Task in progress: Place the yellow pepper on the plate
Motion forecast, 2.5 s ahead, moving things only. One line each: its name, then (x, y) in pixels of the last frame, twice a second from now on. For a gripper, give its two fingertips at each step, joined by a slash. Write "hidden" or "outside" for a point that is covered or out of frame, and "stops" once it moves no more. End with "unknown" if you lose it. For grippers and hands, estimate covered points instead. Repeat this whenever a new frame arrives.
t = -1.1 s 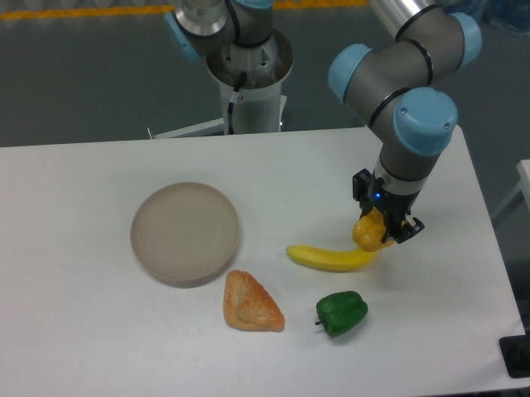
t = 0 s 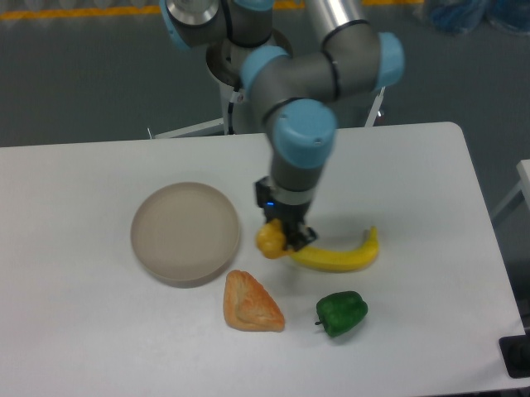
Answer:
yellow pepper: (276, 237) (219, 227) (193, 229) (187, 232) stops
gripper: (279, 242)/(268, 228) (224, 228)/(214, 215) (203, 237)/(180, 206) (248, 237)/(218, 208) (336, 220)/(306, 190) (379, 216)/(348, 186)

